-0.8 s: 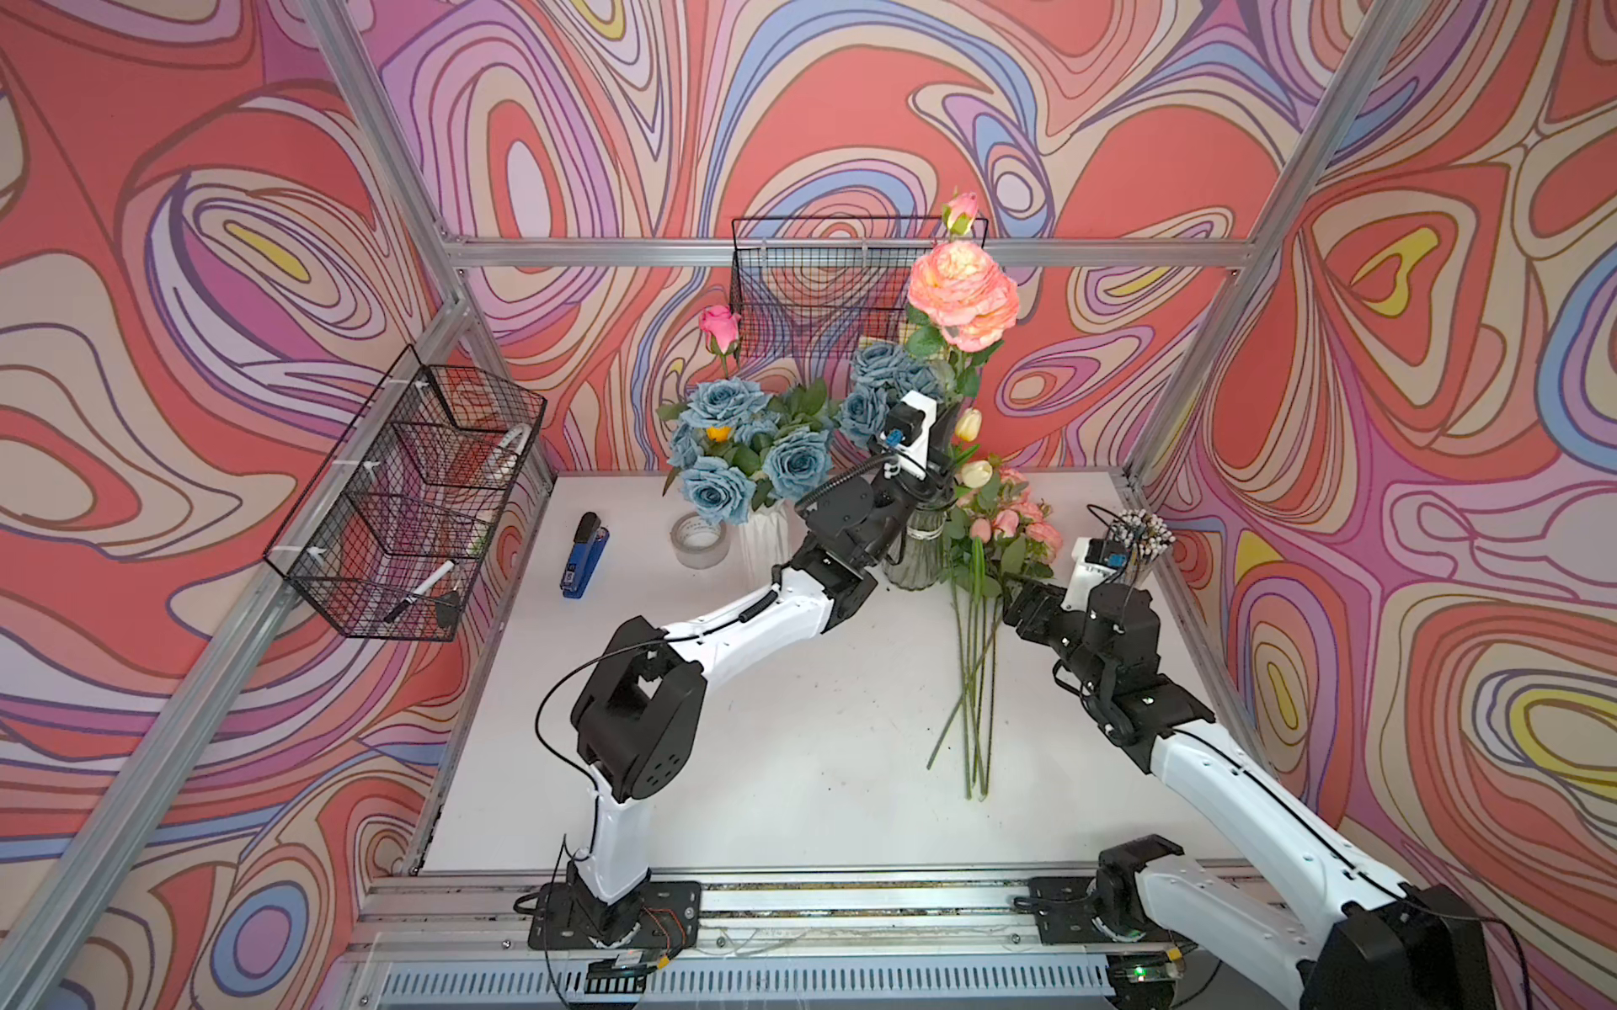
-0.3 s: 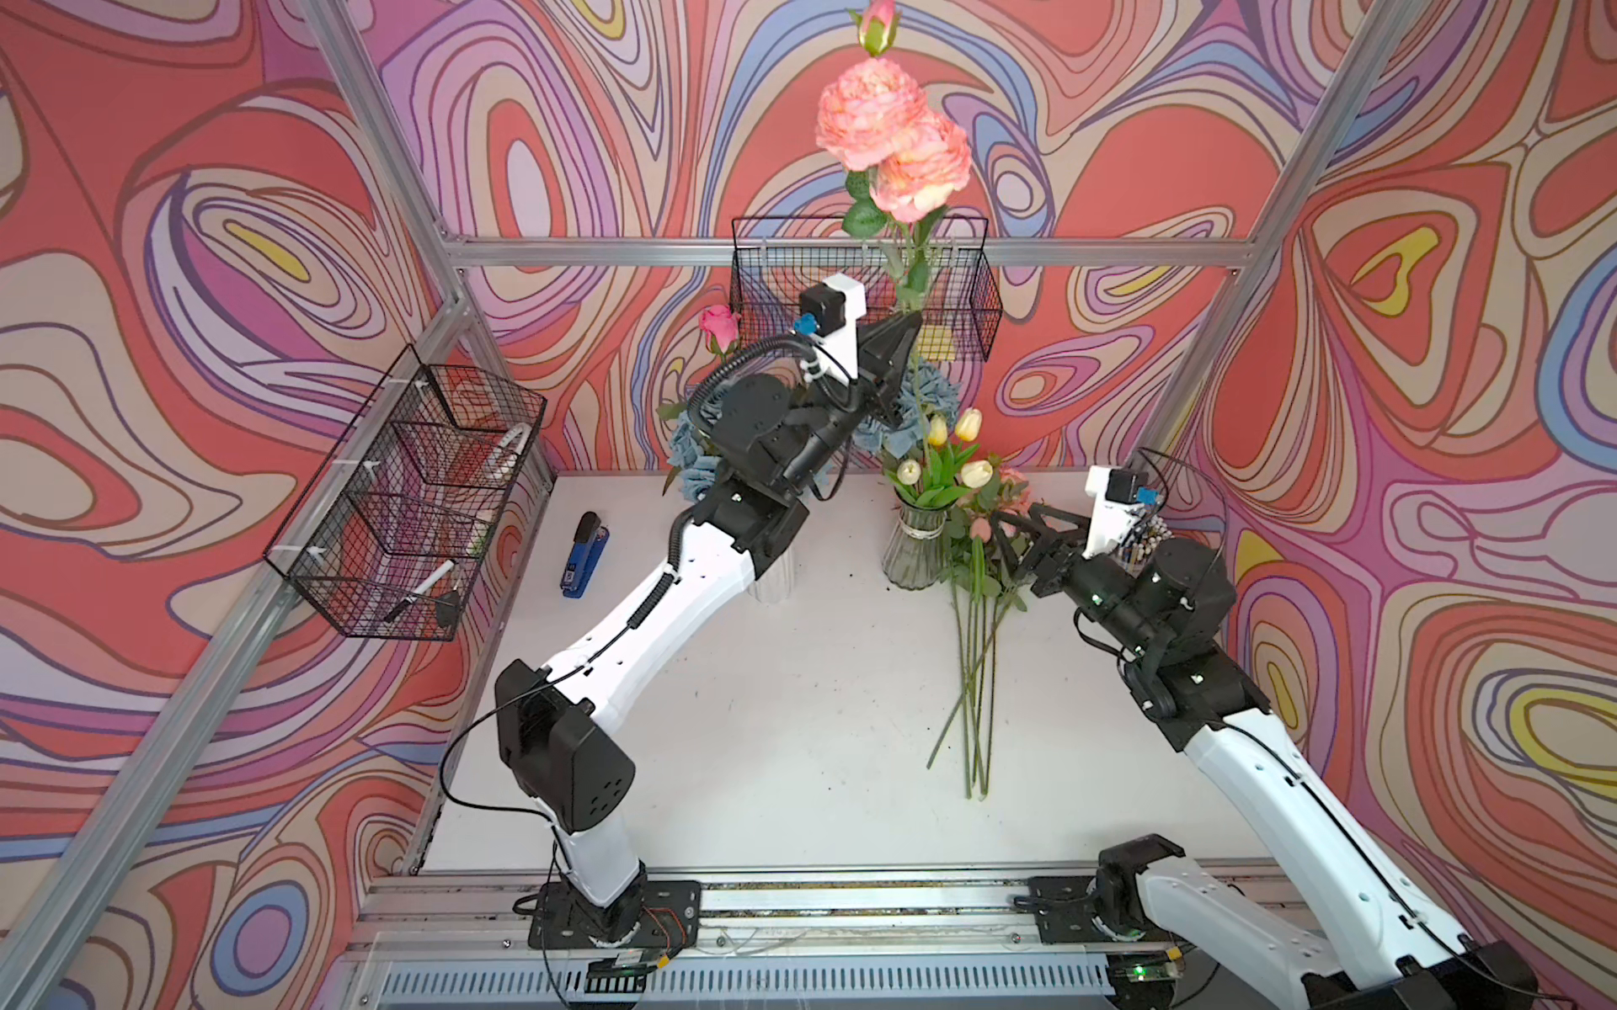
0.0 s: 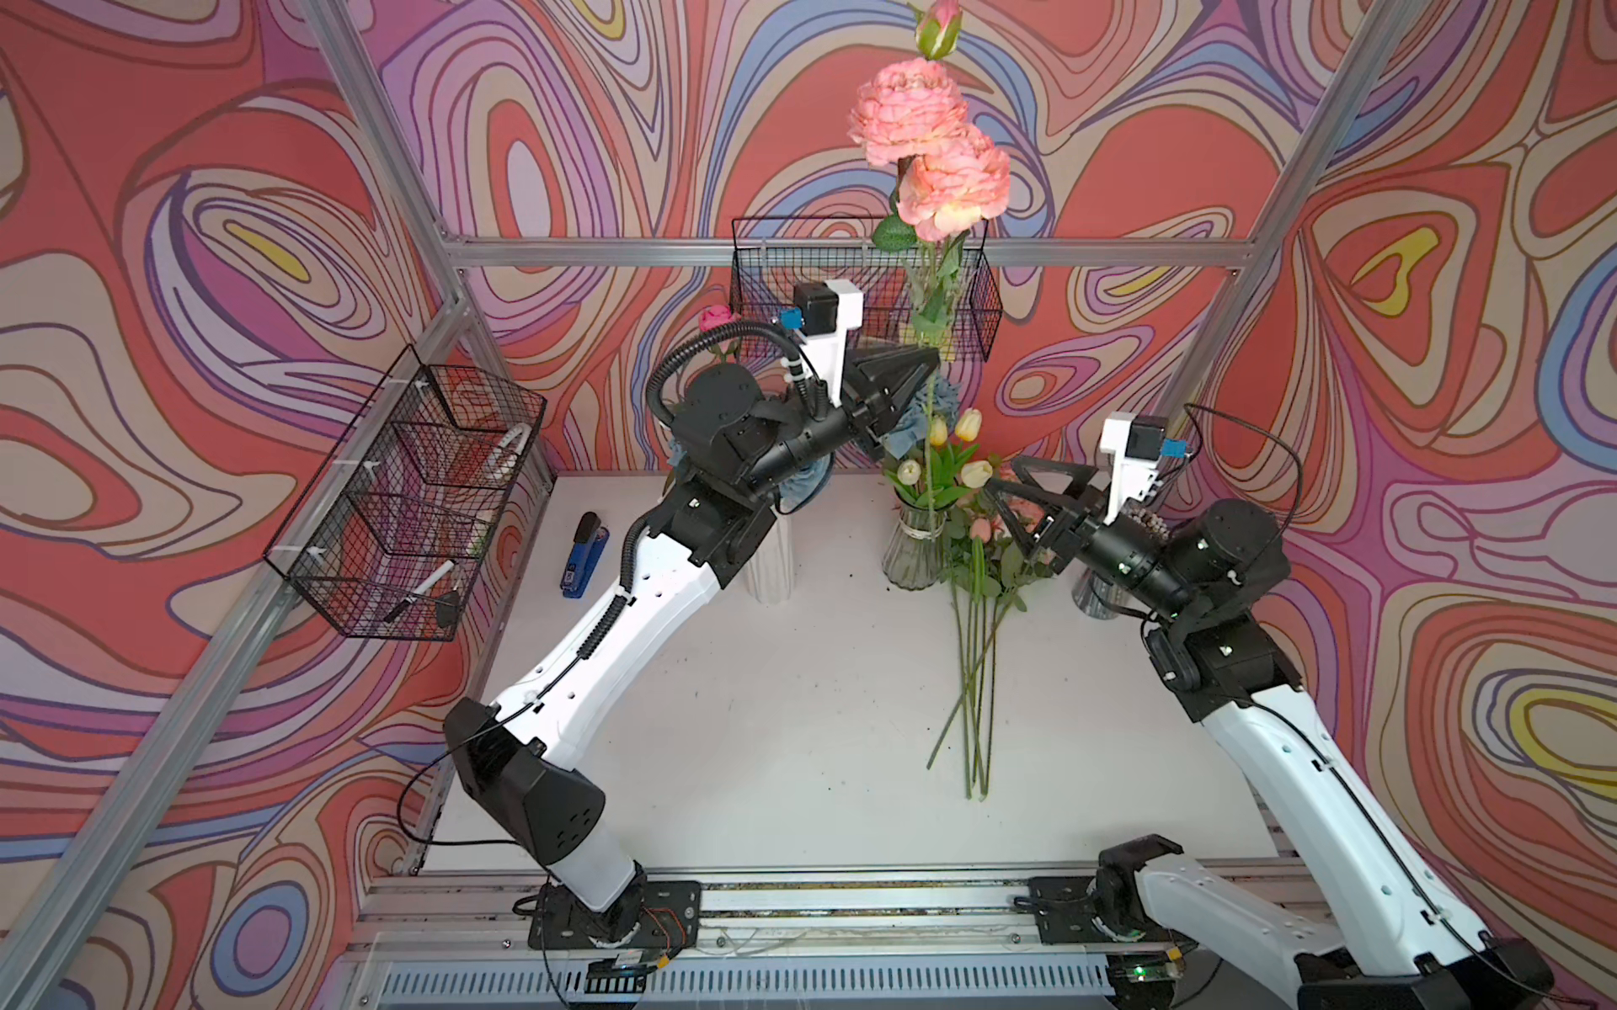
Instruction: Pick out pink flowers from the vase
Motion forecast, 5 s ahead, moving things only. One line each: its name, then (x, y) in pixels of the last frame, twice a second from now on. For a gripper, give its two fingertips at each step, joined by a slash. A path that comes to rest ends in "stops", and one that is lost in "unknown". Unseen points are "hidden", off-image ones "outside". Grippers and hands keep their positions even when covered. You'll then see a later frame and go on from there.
pink peony stem: (930, 237) (973, 343) (980, 366) (983, 384) (990, 394) (995, 398) (997, 409) (1007, 435) (1039, 493) (1012, 552) (986, 591)
robot's left gripper: (934, 349)/(938, 353) (960, 443)/(960, 446) (972, 448)/(972, 451) (974, 455)/(974, 457) (978, 463)/(978, 465) (978, 466)/(978, 468) (969, 465)/(977, 483) (903, 478)/(929, 502) (894, 550)/(935, 584) (837, 624)/(887, 660) (795, 626)/(854, 661)
robot's right gripper: (989, 482)/(1013, 461) (979, 493)/(978, 471) (983, 510)/(977, 495) (972, 511)/(970, 494) (962, 501)/(965, 490) (961, 494)/(961, 492) (961, 500)/(961, 498) (982, 504)/(984, 503) (1038, 533)/(1041, 533) (1014, 577)/(1018, 577) (967, 595)/(969, 595)

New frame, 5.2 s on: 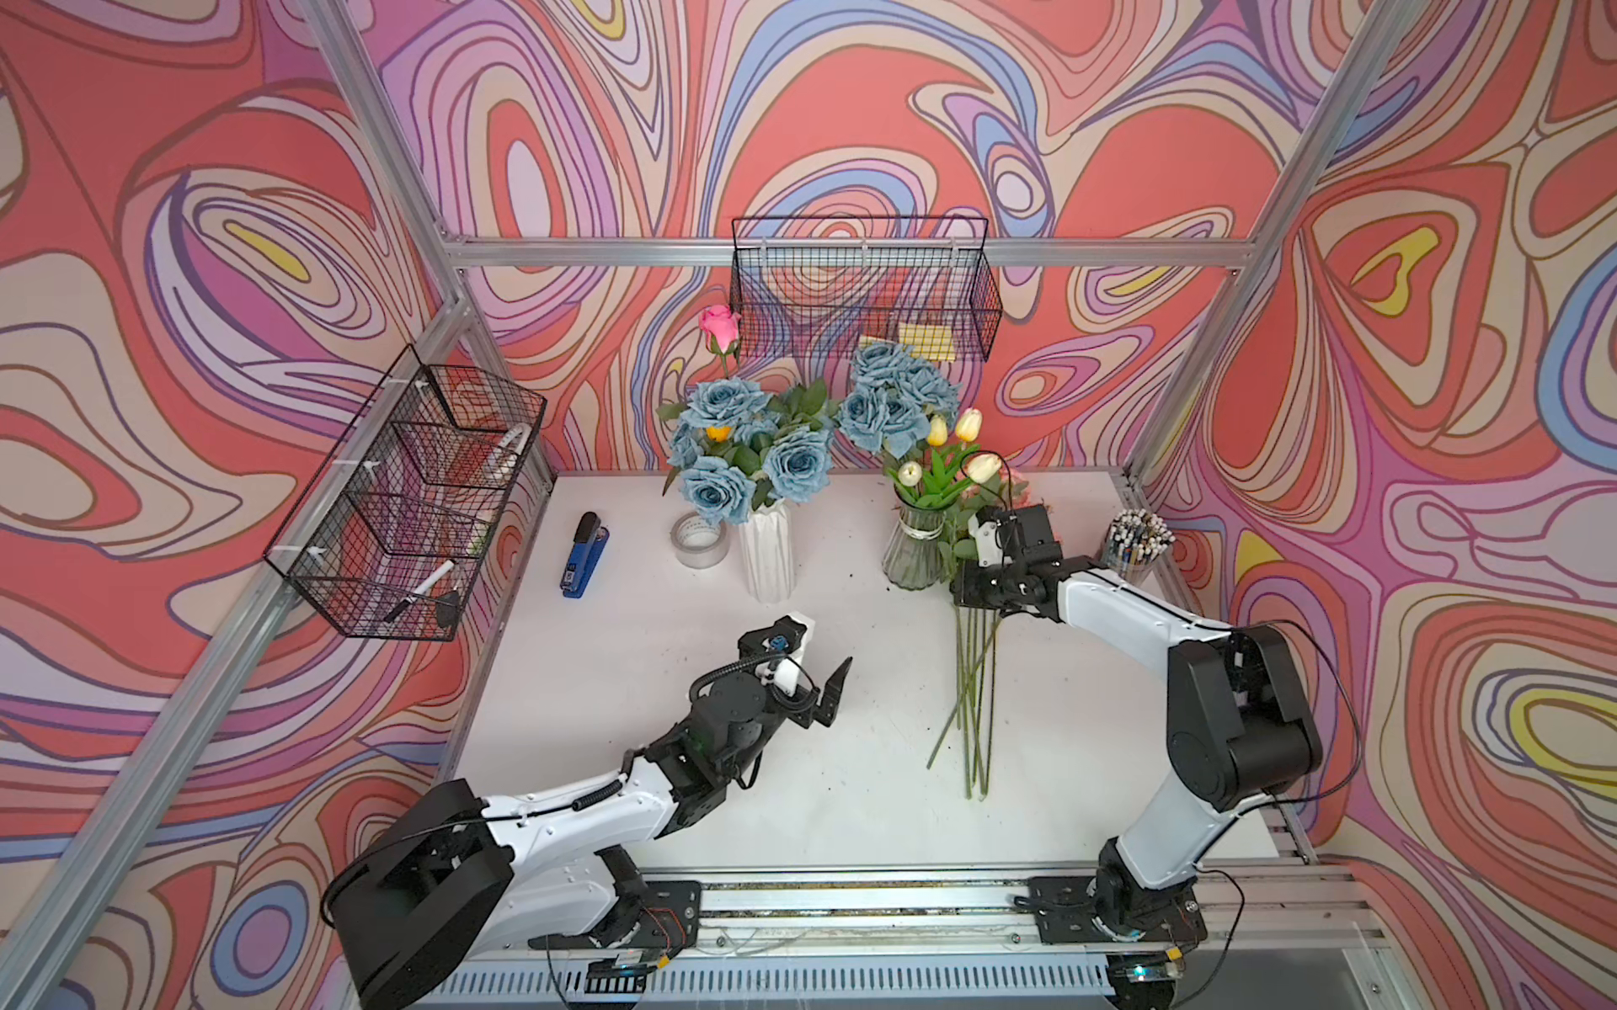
robot's left gripper: (789, 624)/(849, 658) (782, 621)/(844, 654) (774, 621)/(836, 651) (746, 617)/(814, 637) (668, 592)/(740, 588) (607, 582)/(678, 575) (594, 622)/(659, 613) (608, 624)/(670, 618) (617, 614)/(680, 610) stops
robot's right gripper: (952, 586)/(954, 587) (948, 593)/(951, 593) (954, 596)/(957, 597) (968, 576)/(989, 580) (1007, 572)/(1059, 585) (1045, 598)/(1108, 616) (1042, 592)/(1103, 606) (1031, 595)/(1091, 604) (1029, 587)/(1090, 595) stops

